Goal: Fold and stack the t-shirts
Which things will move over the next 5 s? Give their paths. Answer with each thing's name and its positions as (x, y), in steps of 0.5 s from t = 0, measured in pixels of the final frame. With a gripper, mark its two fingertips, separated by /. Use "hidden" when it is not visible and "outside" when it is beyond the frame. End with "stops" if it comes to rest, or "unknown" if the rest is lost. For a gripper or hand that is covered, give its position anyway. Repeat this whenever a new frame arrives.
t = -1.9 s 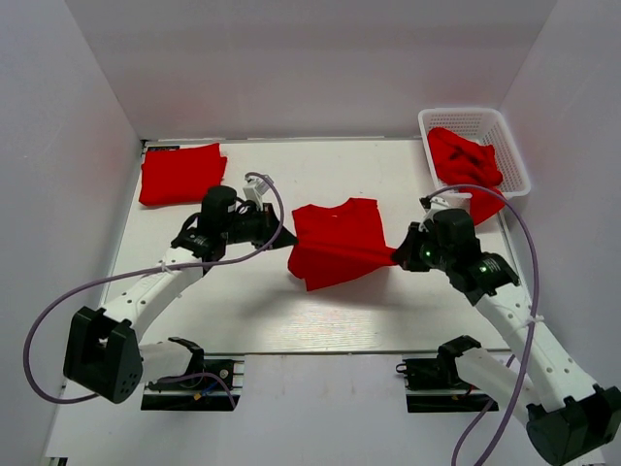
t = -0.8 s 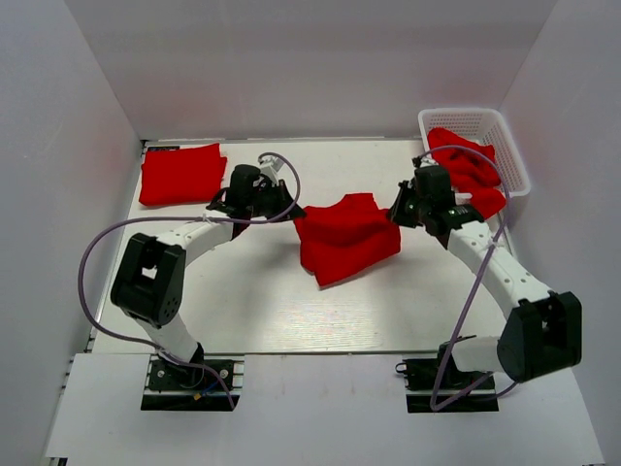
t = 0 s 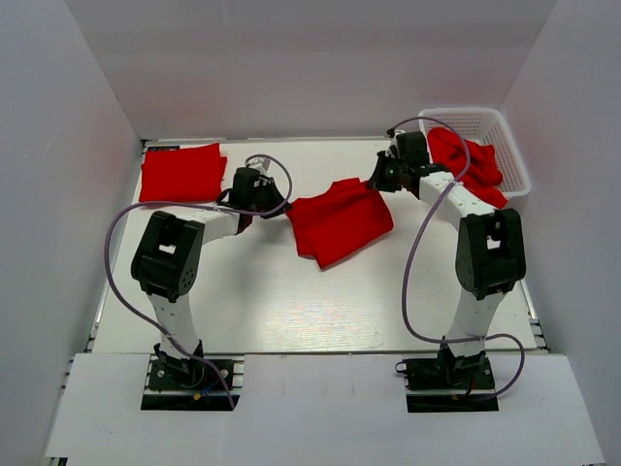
red t-shirt: (340, 220) (334, 215) (327, 215) (325, 214) (322, 212) (319, 210) (318, 210) (318, 210) (319, 209) (322, 209) (330, 220)
robot's left gripper: (290, 206)/(290, 206) (286, 203)/(286, 203) (280, 200)/(280, 200) (276, 202)/(276, 202) (265, 206)/(275, 202) (261, 208)/(263, 207) (254, 190)/(278, 182) (299, 189)/(321, 187) (298, 203)/(320, 200) (302, 189)/(323, 190) (294, 186)/(317, 189)
robot's right gripper: (369, 185)/(369, 185) (348, 173)/(369, 173) (345, 175)/(365, 172) (334, 192)/(353, 186) (322, 192)/(339, 187) (317, 186)/(334, 184) (321, 180)/(340, 177) (325, 185)/(344, 183) (336, 207)/(350, 211) (343, 222)/(358, 225) (339, 232)/(358, 232)

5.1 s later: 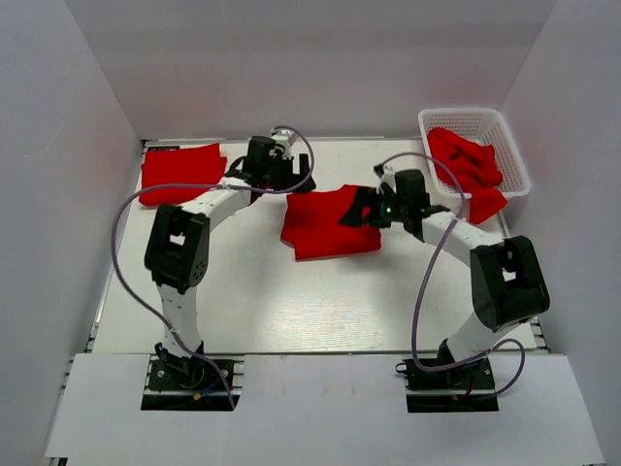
red t-shirt: (331, 222) (331, 222) (333, 220) (334, 219) (334, 219) (336, 219) (338, 219) (324, 208) (294, 188) (259, 166) (240, 160)
robot's left gripper: (291, 183)/(315, 186) (296, 187)/(318, 189) (296, 202)/(317, 201) (292, 185)/(316, 184) (276, 212)/(302, 209) (292, 223)/(317, 221) (309, 220)/(311, 220) (303, 206)/(304, 207) (278, 172)/(279, 173) (247, 136)/(248, 137) (225, 130)/(226, 130)
robot's right gripper: (340, 221)/(359, 221) (330, 204)/(348, 205) (337, 194)/(351, 198) (341, 187)/(357, 191) (358, 184)/(382, 188) (374, 205)/(401, 210) (383, 208)/(411, 213) (391, 205)/(420, 210) (393, 209)/(422, 214) (396, 213)/(426, 218) (395, 216)/(425, 219)

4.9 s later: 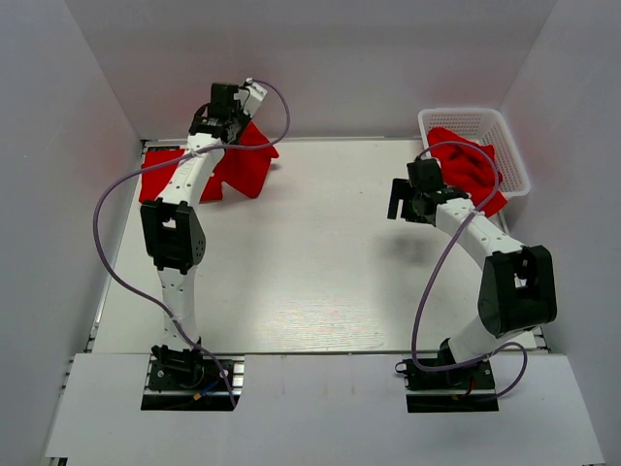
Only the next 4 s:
red t-shirt: (244, 160) (223, 158) (215, 152) (206, 155) (199, 162) (194, 165) (190, 167) (184, 168) (180, 169)
robot's left gripper: (230, 130)/(231, 131) (211, 130)/(212, 131) (201, 124)/(202, 124) (190, 129)/(191, 130) (170, 136)/(171, 136) (162, 146)/(163, 146) (134, 139)/(163, 147) (172, 147)/(201, 147) (260, 221)/(291, 223)
robot's right gripper: (395, 214)/(425, 218) (392, 218)/(422, 221) (387, 219)/(416, 222) (385, 216)/(414, 219) (383, 210)/(412, 214) (382, 211)/(411, 214) (378, 209)/(407, 211) (381, 213)/(410, 217) (390, 240)/(419, 245)

